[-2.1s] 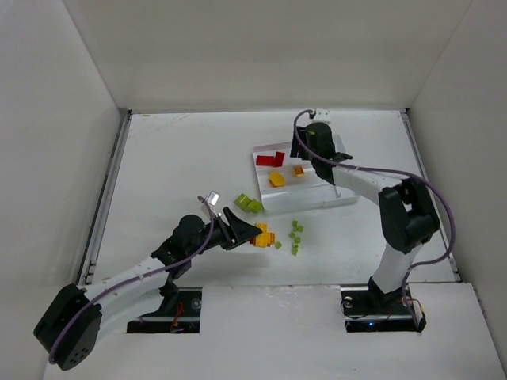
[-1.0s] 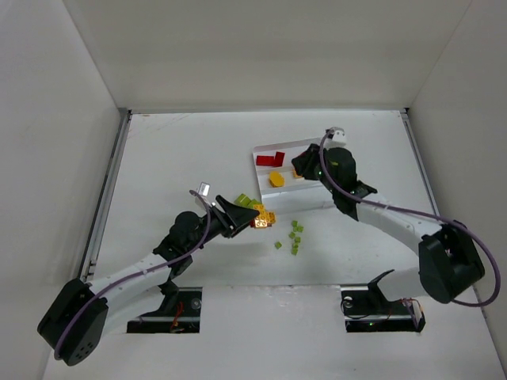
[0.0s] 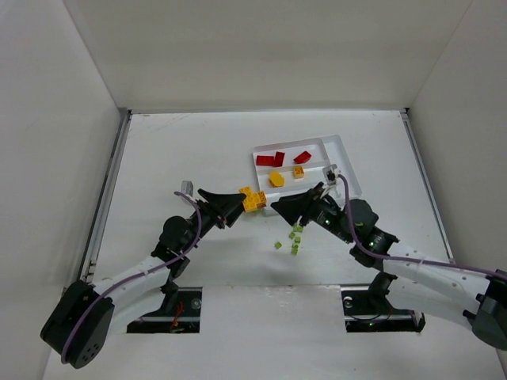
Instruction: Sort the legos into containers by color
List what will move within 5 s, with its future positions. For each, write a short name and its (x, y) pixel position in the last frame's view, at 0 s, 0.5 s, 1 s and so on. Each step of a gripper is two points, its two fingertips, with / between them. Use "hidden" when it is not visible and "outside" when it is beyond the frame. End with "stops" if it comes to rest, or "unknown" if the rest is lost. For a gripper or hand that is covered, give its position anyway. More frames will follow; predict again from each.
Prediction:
red lego brick: (257, 205) (256, 202) (255, 200) (255, 199) (241, 249) (222, 291) (210, 314) (210, 314) hidden hidden hidden
large yellow lego brick: (248, 199) (251, 195) (253, 192) (254, 192) (254, 191) (253, 190) (245, 186) (223, 180) (210, 182) stops
narrow yellow lego piece: (259, 199) (261, 195) (262, 191) (262, 191) (262, 190) (263, 190) (254, 186) (231, 178) (218, 180) stops
robot's left gripper: (245, 203)/(245, 195) (248, 198)/(249, 189) (249, 196)/(251, 187) (252, 197)/(253, 188) (252, 193)/(252, 188) (252, 194)/(254, 188) (242, 187)/(243, 182) (217, 183)/(220, 177) (205, 184)/(208, 178) stops
robot's right gripper: (271, 203)/(279, 198) (251, 207)/(266, 198) (251, 204)/(267, 196) (251, 203)/(263, 196) (253, 199)/(262, 195) (254, 200)/(263, 196) (258, 208)/(276, 199) (220, 296)/(233, 276) (204, 318)/(213, 299) (204, 322)/(210, 308) (223, 286)/(226, 281)

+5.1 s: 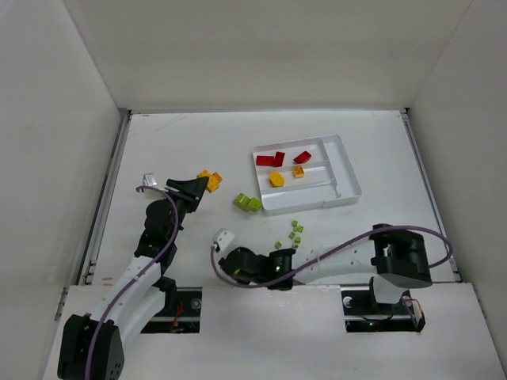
large yellow lego brick: (208, 180) (224, 192) (244, 209) (249, 206) (253, 203) (250, 203) (248, 202) (248, 202) (251, 205) (253, 208) (254, 210)
narrow yellow lego piece: (215, 178) (233, 192) (253, 209) (258, 206) (263, 202) (260, 201) (258, 200) (258, 199) (259, 203) (261, 206) (261, 208)
robot's left gripper: (203, 183)/(206, 177) (220, 194)/(223, 189) (240, 210)/(244, 206) (245, 212)/(250, 208) (250, 202)/(253, 198) (247, 203)/(248, 200) (246, 201)/(246, 198) (245, 200)/(245, 197) (243, 203)/(245, 197) (242, 206)/(251, 202) (246, 208)/(253, 206)
robot's right gripper: (231, 270)/(235, 265) (274, 181)/(279, 180) (292, 143)/(297, 144) (288, 148)/(303, 150) (266, 184)/(281, 183) (259, 193)/(268, 192) (255, 199)/(260, 198) (255, 197)/(258, 197) (258, 200)/(262, 200) (258, 203)/(264, 201) (259, 206)/(265, 204)

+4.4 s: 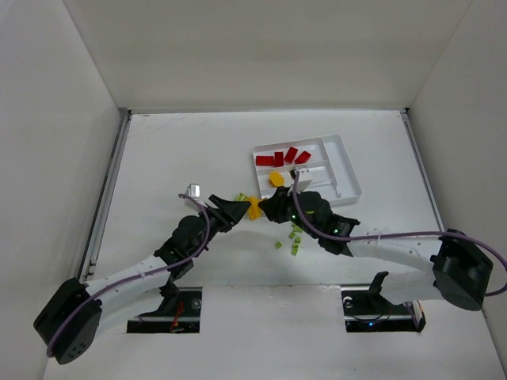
large yellow lego brick: (253, 208) (254, 210) (251, 208) (245, 205) (257, 204) (276, 185) (292, 172) (292, 171) (293, 170) (293, 171) (294, 175)
narrow yellow lego piece: (261, 206) (261, 207) (262, 205) (279, 190) (312, 172) (320, 176) stops
robot's left gripper: (241, 207)/(248, 202) (245, 208)/(253, 206) (246, 207)/(253, 205) (235, 201)/(240, 199) (249, 201)/(255, 199) (268, 184)/(275, 182) (287, 167)/(295, 167) (288, 168)/(296, 167) (291, 171)/(300, 173) (280, 157)/(301, 162) (216, 180)/(228, 176)
robot's right gripper: (260, 202)/(265, 201) (258, 206)/(264, 204) (260, 206)/(266, 204) (273, 191)/(279, 190) (316, 165)/(322, 167) (315, 158)/(329, 164) (325, 167)/(331, 170) (321, 182)/(327, 184) (317, 180)/(329, 185) (316, 180)/(326, 184) (256, 201)/(274, 197)

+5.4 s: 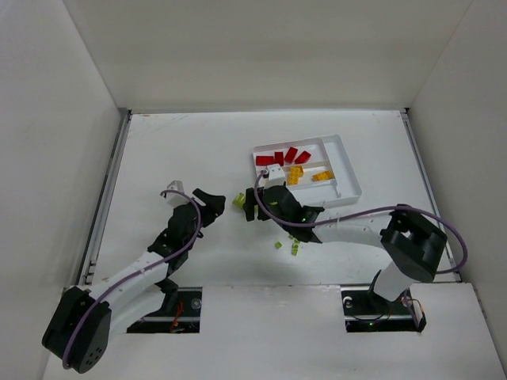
small square green lego brick: (256, 205) hidden hidden (250, 201) (252, 198) (248, 195) hidden (246, 197) stops
rounded green lego brick: (241, 200) (241, 200) (240, 201) (238, 199) (239, 196) (236, 197) (233, 202) (231, 204) stops
robot's left gripper: (210, 205)/(223, 197) (212, 212)/(224, 202) (217, 213)/(231, 201) (223, 196)/(225, 193) (220, 212)/(230, 190) (234, 216)/(238, 191) (235, 215)/(236, 191) (237, 213)/(237, 193) (239, 209)/(239, 198) (237, 207)/(236, 197) (233, 206)/(234, 197)
robot's right gripper: (244, 205)/(265, 199) (249, 200)/(260, 198) (249, 199)/(257, 197) (249, 191)/(257, 190) (253, 191)/(261, 189) (245, 196)/(253, 191) (238, 203)/(247, 197) (235, 204)/(244, 199) (235, 206)/(244, 200) (231, 208)/(247, 197) (236, 195)/(262, 182)

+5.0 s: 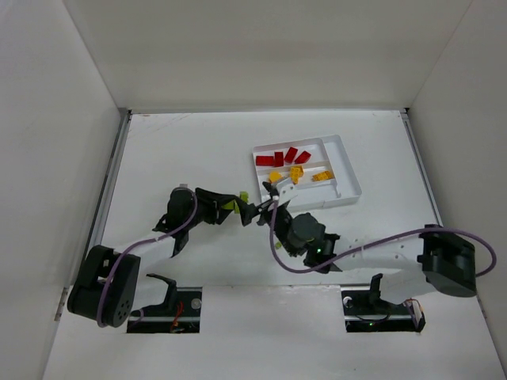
small square green lego brick: (244, 196) (244, 198) (248, 199) (249, 200) (261, 197) hidden hidden hidden hidden hidden (277, 201)
long green lego brick: (237, 204) (238, 206) (242, 207) (242, 209) (238, 206) (241, 209) (243, 209) (244, 207) (245, 205) (246, 205) (264, 192)
rounded green lego brick: (229, 204) (227, 196) (231, 195) (231, 197) (226, 195) (230, 198) (232, 198) stops
robot's right gripper: (236, 195)/(262, 182) (250, 193)/(267, 192) (245, 197)/(255, 200) (246, 198)/(250, 199) (256, 192)/(260, 194) (280, 190)/(288, 192) (279, 191)/(291, 193) (269, 190)/(286, 190) (238, 216)/(253, 211) (242, 211)/(250, 209) (262, 196)/(267, 195)

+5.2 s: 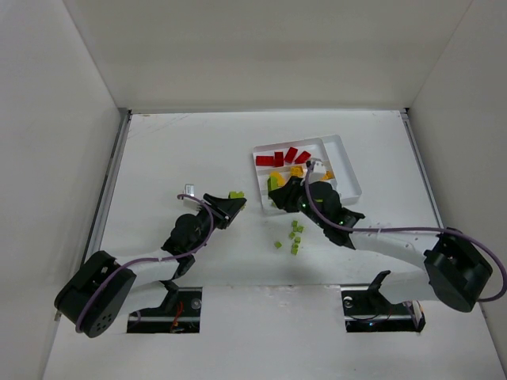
long green lego brick: (273, 187) (295, 190) (294, 194) (292, 196) hidden hidden (292, 196) stops
rounded green lego brick: (236, 197) (246, 199) (251, 203) (255, 208) (263, 220) (267, 227) (268, 230) (268, 230) (268, 227) (268, 224) (268, 216)
robot's left gripper: (242, 203)/(244, 199) (251, 206)/(254, 202) (256, 210)/(259, 206) (259, 207)/(262, 204) (268, 226)/(270, 226) (271, 235)/(272, 236) (271, 235)/(273, 236) (270, 234)/(272, 235) (271, 231)/(273, 233) (271, 229)/(273, 231) (271, 222)/(275, 222)
robot's right gripper: (270, 192)/(276, 192) (290, 194)/(296, 196) (288, 196)/(300, 200) (279, 186)/(288, 187) (262, 198)/(273, 197) (258, 212)/(266, 209) (261, 213)/(267, 210) (261, 218)/(266, 214) (261, 222)/(264, 219) (266, 213)/(268, 211) (266, 207)/(269, 206)

